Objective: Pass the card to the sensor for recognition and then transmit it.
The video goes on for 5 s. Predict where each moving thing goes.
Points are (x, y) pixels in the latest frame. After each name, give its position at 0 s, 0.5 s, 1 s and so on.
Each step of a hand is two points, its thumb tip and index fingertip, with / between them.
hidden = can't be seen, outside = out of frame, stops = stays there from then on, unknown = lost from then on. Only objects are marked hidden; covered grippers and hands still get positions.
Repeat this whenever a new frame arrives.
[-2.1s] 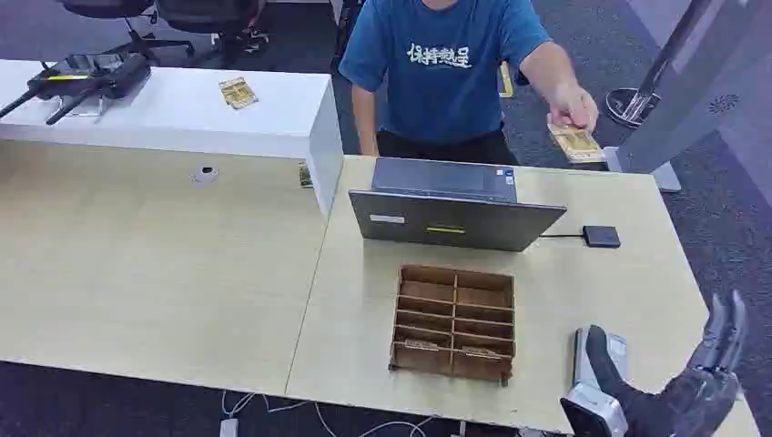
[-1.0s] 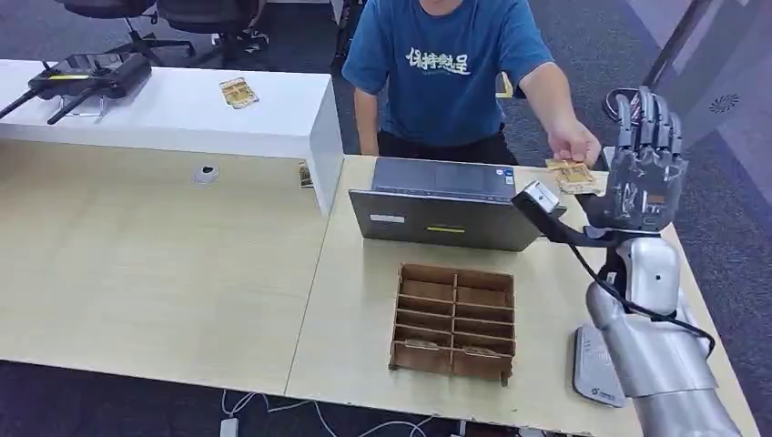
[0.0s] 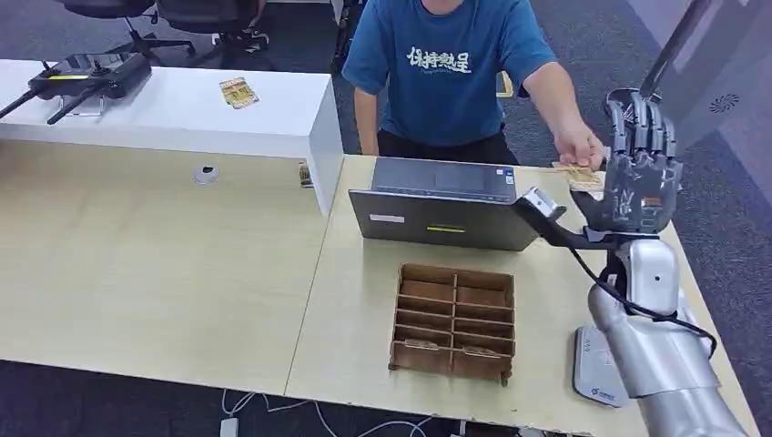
gold card: (581, 177) (612, 173) (622, 179) (627, 180) (633, 179) (636, 179) (625, 182) (639, 196) (674, 218) (702, 245) (709, 291)
robot hand: (577, 193)/(613, 103) (614, 188)/(684, 103) (619, 197)/(694, 110) (621, 194)/(667, 132) (632, 184)/(656, 160) (635, 181)/(658, 169) (628, 184)/(652, 178) (644, 197)/(668, 197) (679, 220)/(703, 221) (709, 247)/(733, 246) (717, 293)/(740, 292)
human hand on the right: (583, 162)/(567, 167) (610, 161)/(595, 165) (624, 164)/(607, 168) (626, 167)/(610, 172) (626, 172)/(611, 180) (567, 187)/(567, 196) (525, 196)/(534, 205) stops
human hand on the left: outside outside outside outside outside outside outside outside outside (456, 18)/(468, 28) (488, 0)/(500, 5)

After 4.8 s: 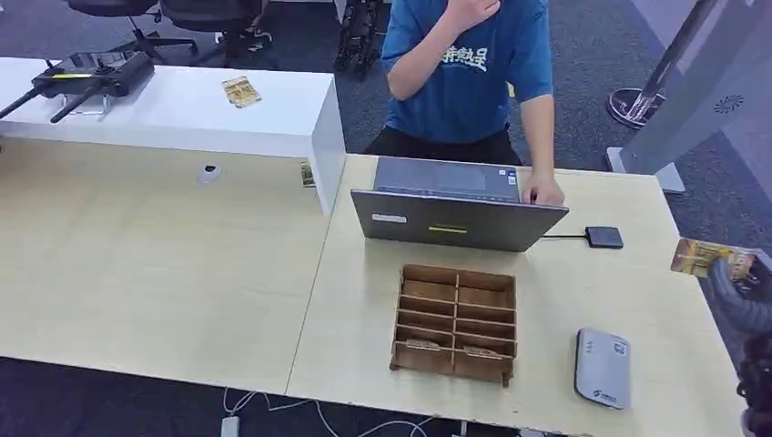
gold card: (712, 260) (705, 338) (693, 355) (664, 349) (650, 349) (638, 354) (628, 359) (622, 361) (620, 362) (618, 362) (609, 355)
robot hand: (720, 262)/(743, 261) (712, 340)/(736, 339) (700, 357)/(724, 355) (668, 349)/(692, 349) (656, 349)/(679, 348) (644, 354)/(665, 353) (634, 359)/(654, 356) (628, 361)/(648, 357) (626, 361)/(645, 357) (624, 361)/(643, 356) (615, 354)/(632, 348)
human hand on the left: (486, 0)/(498, 4) (491, 0)/(502, 8) (491, 0)/(504, 1) (496, 0)/(508, 5) (486, 5)/(499, 10) (481, 29)/(492, 39) (434, 87)/(437, 99) (368, 154)/(360, 165) (366, 155)/(359, 166) (365, 157)/(358, 167) outside

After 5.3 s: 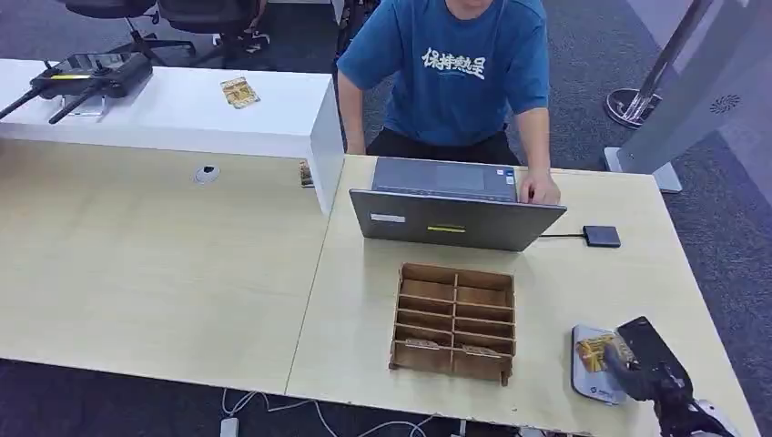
gold card: (604, 351) (599, 346) (596, 345) (624, 316) (660, 279) (676, 238) (649, 181) (615, 131) (600, 120) (515, 111) (411, 99)
robot hand: (609, 350)/(625, 343) (603, 345)/(619, 338) (600, 344)/(616, 337) (628, 315)/(645, 307) (665, 280)/(683, 271) (681, 240)/(700, 228) (654, 186)/(671, 169) (617, 137)/(633, 118) (602, 126)/(618, 105) (600, 135)/(620, 97) (600, 146)/(624, 88)
human hand on the right: (522, 198)/(533, 205) (520, 198)/(532, 205) (520, 198)/(532, 205) (525, 198)/(536, 205) (532, 199)/(542, 204) (560, 190)/(575, 196) (606, 171)/(628, 173) (602, 126)/(601, 135) (593, 112)/(586, 124) (515, 100)/(508, 115) (419, 87)/(412, 104)

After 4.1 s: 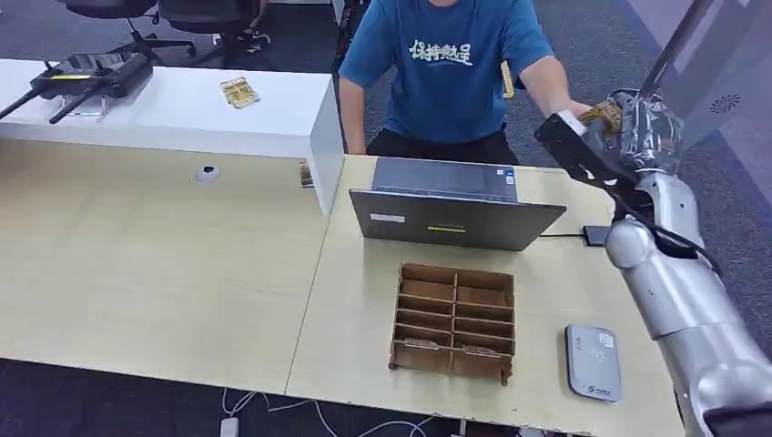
gold card: (598, 120) (494, 108) (391, 97) (308, 88) stops
robot hand: (600, 126)/(616, 104) (600, 137)/(621, 95) (600, 148)/(625, 86) (603, 163)/(633, 83) (619, 200)/(658, 117) (644, 265)/(708, 189) (670, 319)/(749, 248) (645, 362)/(720, 293) (620, 404)/(690, 338) (560, 405)/(611, 334) (526, 395)/(565, 321)
human hand on the right: (591, 111)/(584, 123) (495, 98)/(489, 112) (400, 84)/(393, 102) (342, 77)/(337, 97) (428, 103)/(430, 121) (469, 146)/(481, 158) (471, 160)/(484, 168) (470, 161)/(482, 169) (469, 163)/(481, 170) (477, 162)/(487, 168) (483, 161)/(492, 166)

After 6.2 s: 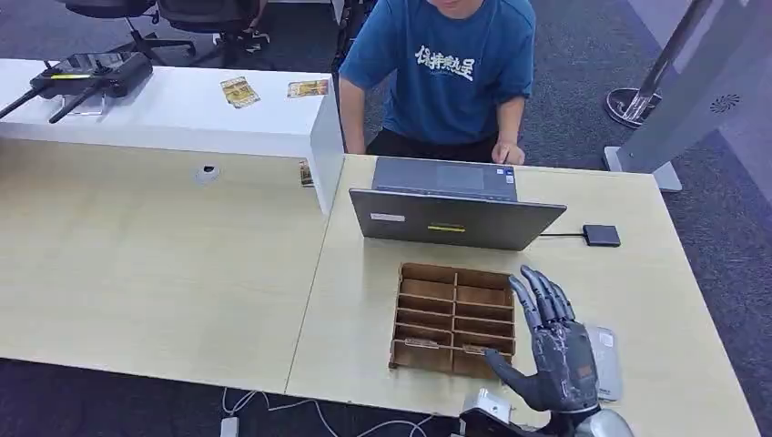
robot hand: (489, 352)/(510, 278) (483, 370)/(502, 295) (481, 379)/(497, 305) (482, 383)/(496, 310) (483, 388)/(497, 316) (485, 394)/(497, 322) (476, 387)/(490, 316) (468, 380)/(482, 309) (460, 373)/(475, 303) (473, 381)/(478, 315) (470, 383)/(475, 315)
human hand on the right: (495, 158)/(502, 164) (484, 158)/(493, 163) (480, 160)/(489, 164) (479, 160)/(487, 165) (476, 159)/(486, 165) stops

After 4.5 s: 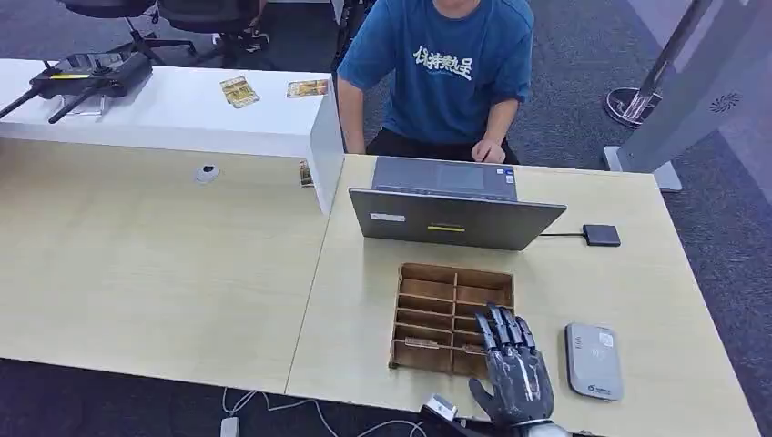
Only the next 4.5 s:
robot hand: (473, 381)/(478, 315) (470, 383)/(475, 315) (469, 381)/(474, 313) (467, 380)/(472, 311) (468, 380)/(472, 312) (470, 384)/(473, 315) (473, 385)/(475, 319) (472, 385)/(474, 317) (474, 377)/(475, 330) (476, 369)/(475, 343)

